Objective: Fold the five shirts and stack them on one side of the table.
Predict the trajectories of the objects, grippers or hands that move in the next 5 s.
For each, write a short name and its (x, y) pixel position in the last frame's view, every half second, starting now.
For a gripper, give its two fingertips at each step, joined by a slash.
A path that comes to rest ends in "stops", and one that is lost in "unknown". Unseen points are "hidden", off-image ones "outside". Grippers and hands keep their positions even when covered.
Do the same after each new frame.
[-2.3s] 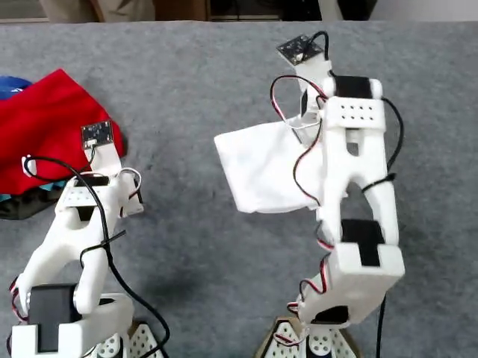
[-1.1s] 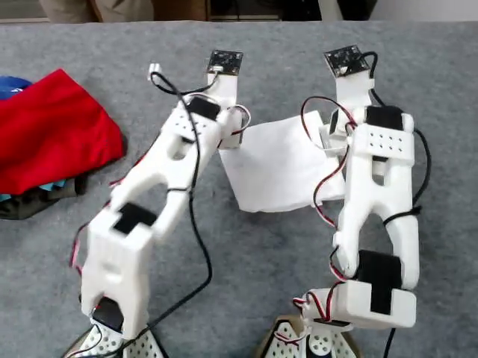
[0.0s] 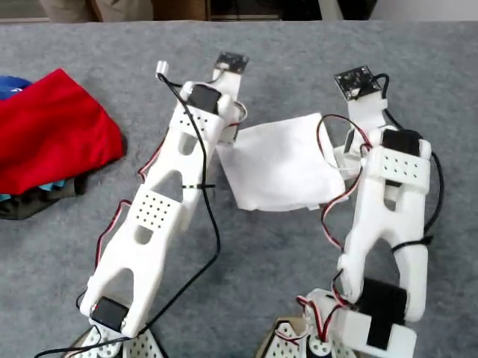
folded white shirt: (281, 163) (281, 163) (281, 163) (281, 161) (284, 147) (296, 140) (281, 148) (275, 154) stops
left gripper: (226, 144)/(219, 142) (219, 121)/(211, 120) (195, 145)/(187, 143) (130, 215)/(122, 214) (128, 220)/(120, 220) stops
right gripper: (341, 177)/(351, 174) (331, 174)/(344, 171) (322, 175)/(339, 169) (322, 174)/(334, 163) (331, 151)/(338, 148) (346, 141)/(352, 139) (327, 146)/(334, 143) (321, 153)/(329, 149) (319, 161)/(329, 154) stops

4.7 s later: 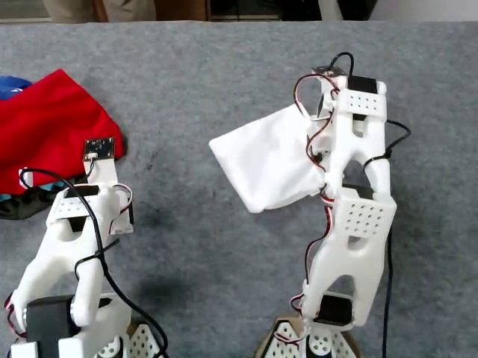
folded white shirt: (274, 156) (274, 156) (274, 155) (274, 152) (298, 137) (318, 128) (323, 125) (326, 131) stops
left gripper: (128, 220)/(120, 220) (128, 220)/(120, 220) (128, 220)/(120, 220) (128, 220)/(120, 220) (128, 220)/(120, 220) (128, 220)/(120, 220) (128, 220)/(120, 220) (74, 195)/(67, 196) (22, 172)/(15, 175) (26, 172)/(17, 176) (45, 177)/(36, 181)
right gripper: (318, 163)/(329, 156) (317, 164)/(328, 158) (318, 163)/(326, 159) (320, 156)/(326, 153) (344, 141)/(350, 139) (362, 132)/(369, 131) (367, 130)/(374, 129) (372, 116)/(388, 117) (362, 99)/(377, 99) (349, 95)/(364, 93) (345, 96)/(359, 93)

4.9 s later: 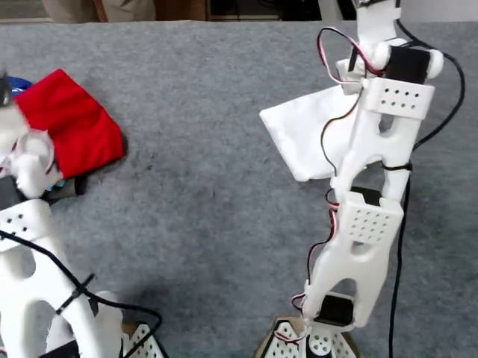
red shirt: (48, 136) (48, 136) (48, 136) (48, 136) (48, 136) (48, 136) (48, 136) (48, 136) (47, 139) (49, 145) (57, 164)
left gripper: (45, 177)/(36, 181) outside outside outside outside outside outside outside outside outside (26, 234)/(21, 236)
right gripper: (347, 95)/(361, 92) (340, 99)/(353, 96) (327, 99)/(341, 95) (328, 99)/(341, 95) (323, 101)/(336, 97) (318, 103)/(332, 98) (315, 104)/(329, 99) (315, 104)/(329, 99) (315, 104)/(329, 99) (313, 104)/(326, 99) (280, 113)/(293, 107)

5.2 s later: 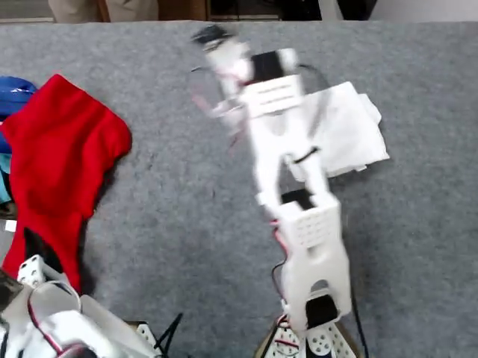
left gripper: (28, 230)/(24, 228) (21, 246)/(9, 242) (19, 275)/(5, 266) (25, 266)/(4, 256) (17, 250)/(2, 245) (17, 254)/(3, 247) (13, 257)/(2, 251) (11, 265)/(2, 259) (10, 275)/(2, 269) (12, 281)/(2, 274) (20, 277)/(3, 267)
right gripper: (234, 130)/(246, 122) (149, 155)/(160, 146) (166, 160)/(176, 150) (173, 162)/(182, 152) (173, 162)/(182, 152) (173, 162)/(182, 152) (173, 162)/(182, 152) (173, 162)/(182, 152) (173, 162)/(182, 152) (174, 161)/(184, 152) (179, 158)/(189, 149)

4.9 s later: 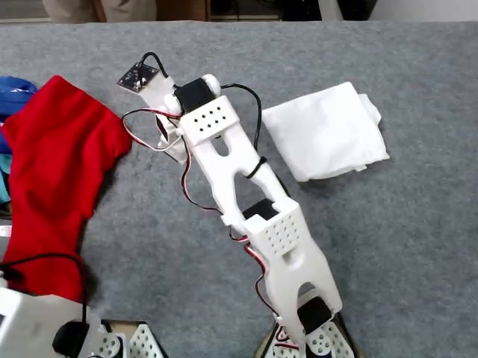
red shirt: (55, 182) (53, 181) (52, 181) (54, 180) (62, 178) (71, 175) (82, 170) (179, 201) (206, 230) (205, 238) (188, 234)
left gripper: (22, 279)/(4, 268) (13, 271)/(2, 261) outside outside outside (36, 198)/(25, 203) (81, 91)/(72, 91) (302, 156)/(297, 151) (322, 202)/(314, 193) (208, 207)/(198, 198) (98, 204)/(88, 203)
right gripper: (179, 158)/(189, 149) (179, 158)/(189, 149) (179, 158)/(189, 149) (180, 163)/(190, 154) (190, 152)/(201, 144) (200, 142)/(211, 133) (276, 114)/(290, 110) (353, 119)/(367, 119) (348, 121)/(362, 119) (268, 129)/(283, 122) (215, 159)/(230, 149)

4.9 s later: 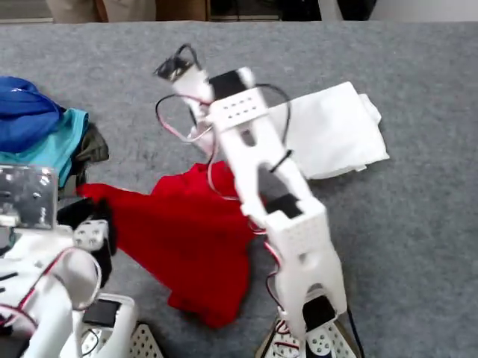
red shirt: (190, 234) (183, 231) (176, 228) (168, 224) (158, 220) (148, 216) (144, 215) (145, 217) (158, 223) (179, 231) (181, 237)
left gripper: (104, 201)/(93, 200) (77, 217)/(67, 216) (50, 234)/(42, 232) (26, 246)/(20, 243) (17, 236)/(12, 233) (8, 226)/(3, 223) (15, 223)/(9, 221) (33, 225)/(24, 223) (48, 220)/(34, 219) (60, 211)/(42, 210) (34, 215)/(17, 209)
right gripper: (210, 160)/(226, 150) (236, 151)/(248, 143) (262, 142)/(270, 137) (283, 136)/(290, 132) (289, 144)/(299, 137) (294, 151)/(309, 143) (283, 161)/(297, 153) (259, 173)/(272, 166) (269, 206)/(279, 200) (300, 251)/(308, 246) (324, 238)/(338, 230)

